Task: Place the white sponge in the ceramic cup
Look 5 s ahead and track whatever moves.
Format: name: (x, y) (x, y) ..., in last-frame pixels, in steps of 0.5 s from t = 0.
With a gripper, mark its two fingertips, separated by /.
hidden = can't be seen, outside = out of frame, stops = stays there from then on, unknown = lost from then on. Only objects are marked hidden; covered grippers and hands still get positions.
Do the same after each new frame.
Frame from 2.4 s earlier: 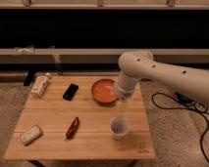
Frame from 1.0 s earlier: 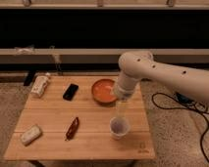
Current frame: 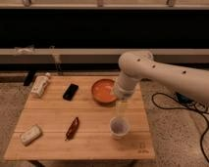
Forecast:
robot's right gripper: (117, 118)/(110, 97) (110, 118)/(102, 96) (84, 129)/(73, 106) (56, 142)/(43, 119) (42, 152)/(26, 133) (34, 153)/(15, 138) (27, 146)/(10, 132) (29, 145)/(14, 132) (35, 143)/(21, 129) (36, 144)/(22, 130) (34, 147)/(18, 134)

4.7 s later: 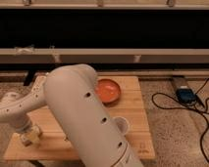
white sponge: (31, 135) (31, 135) (31, 135) (33, 133) (37, 126) (51, 110) (67, 100) (87, 99) (101, 103) (111, 109) (115, 115)
robot's right gripper: (36, 145)/(21, 132) (33, 149)/(17, 136) (33, 148)/(19, 137) (28, 144)/(24, 141) (28, 135)/(27, 135) (36, 117)/(35, 116) (62, 101)/(61, 100) (81, 102)/(80, 101) (97, 107)/(97, 106) (106, 112)/(105, 111) (109, 117)/(109, 116)

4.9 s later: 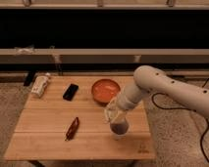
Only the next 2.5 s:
white sponge: (115, 114) (114, 118) (114, 121) (113, 122) (116, 123) (119, 126)
robot's right gripper: (109, 116)/(109, 115) (109, 121)/(108, 119) (108, 126)/(106, 120) (110, 133)/(104, 114) (112, 134)/(105, 111) (113, 132)/(106, 109)

